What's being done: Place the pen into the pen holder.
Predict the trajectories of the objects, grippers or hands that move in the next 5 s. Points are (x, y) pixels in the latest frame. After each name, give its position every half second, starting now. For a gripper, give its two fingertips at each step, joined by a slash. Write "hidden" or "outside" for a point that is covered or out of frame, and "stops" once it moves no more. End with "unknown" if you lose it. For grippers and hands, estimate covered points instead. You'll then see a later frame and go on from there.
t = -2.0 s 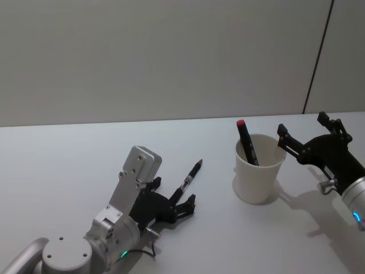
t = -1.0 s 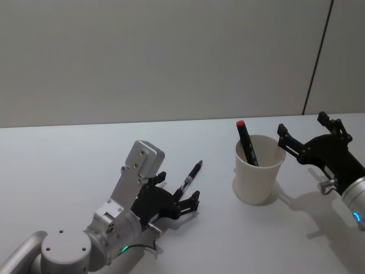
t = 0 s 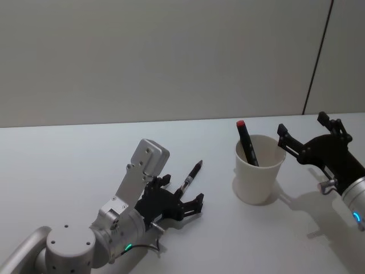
black ballpoint pen: (185, 183) (185, 183) (186, 183) (187, 183) (189, 185) (192, 187) (190, 184) (184, 169) (178, 150) (182, 107) (209, 56)
robot's left gripper: (169, 180)/(199, 199) (170, 181)/(201, 200) (171, 182)/(202, 201) (177, 185)/(197, 197) (183, 190)/(189, 193) (184, 190)/(189, 193) (183, 190)/(189, 193) (177, 177)/(182, 180) (170, 153)/(176, 156) (173, 111)/(179, 114) (202, 59)/(208, 63)

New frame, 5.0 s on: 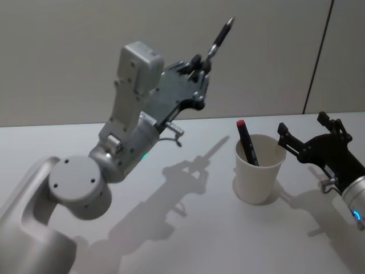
black ballpoint pen: (209, 56) (252, 28) (238, 27) (223, 27) (208, 30) (201, 39) (201, 44) stops
robot's left gripper: (202, 59)/(208, 63) (241, 33)/(247, 38) (240, 33)/(247, 38) (212, 33)/(218, 37) (195, 36)/(202, 40) (190, 46)/(197, 50) (190, 53)/(197, 56) stops
robot's right gripper: (281, 126)/(319, 114) (274, 121)/(309, 114) (265, 105)/(293, 103) (263, 92)/(285, 93) (264, 92)/(286, 94) (258, 71)/(275, 79) (252, 37)/(261, 52) (243, 46)/(255, 61) (225, 53)/(239, 69) (228, 38)/(238, 58) (231, 28)/(240, 50)

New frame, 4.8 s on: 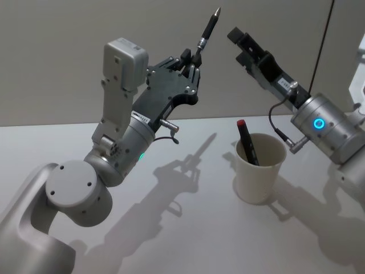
robot's right gripper: (233, 32)/(242, 53) (218, 28)/(227, 49) (196, 29)/(208, 49) (185, 27)/(198, 47) (188, 26)/(201, 45) (193, 25)/(205, 44) (193, 25)/(205, 44) (192, 27)/(204, 46) (191, 26)/(202, 46) (192, 24)/(202, 45) (194, 26)/(200, 41)

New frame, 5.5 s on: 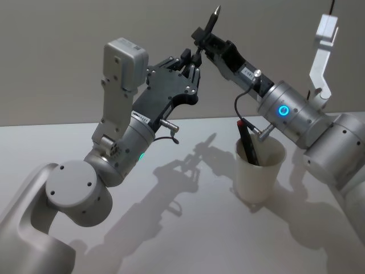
black ballpoint pen: (201, 46) (201, 46) (201, 46) (230, 35) (263, 32) (284, 46) (280, 57) (286, 50) (291, 43) (314, 64) (299, 76)
robot's left gripper: (190, 56)/(197, 59) (189, 55)/(197, 59) (182, 50)/(208, 62) (174, 47)/(215, 66) (174, 47)/(214, 65) (149, 22)/(193, 43) outside/(157, 6) outside outside outside outside
robot's right gripper: (198, 32)/(199, 37) (198, 33)/(199, 36) (198, 33)/(199, 36) (221, 19)/(222, 22) (274, 13)/(276, 17) (286, 32)/(290, 34) (261, 57)/(266, 57) (256, 57)/(260, 56) (286, 28)/(291, 27) (307, 51)/(312, 50) (296, 69)/(301, 68)

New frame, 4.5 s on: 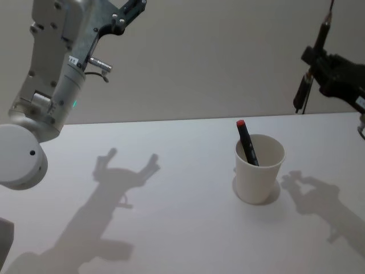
black ballpoint pen: (314, 64) (299, 76) (283, 87) (269, 98) (262, 114) (254, 132) (246, 150) (244, 154) stops
robot's right gripper: (307, 51)/(312, 50) (296, 69)/(301, 68) (272, 76)/(277, 74) (260, 89)/(265, 86) (256, 102)/(261, 100) (254, 112)/(259, 110) (249, 118)/(260, 112) (241, 122)/(267, 108) (262, 97)/(298, 79) (315, 63)/(359, 46) (344, 45)/outside

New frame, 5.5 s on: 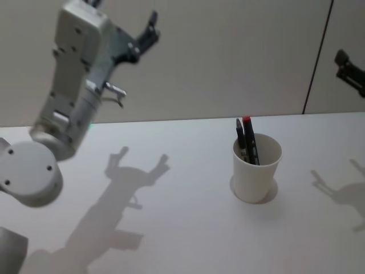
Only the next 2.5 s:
robot's left gripper: (108, 1)/(155, 26) (150, 92)/(187, 111) (151, 96)/(188, 115) stops
robot's right gripper: (338, 56)/outside (312, 91)/(354, 77) (286, 121)/(325, 109) (281, 127)/(319, 115) stops

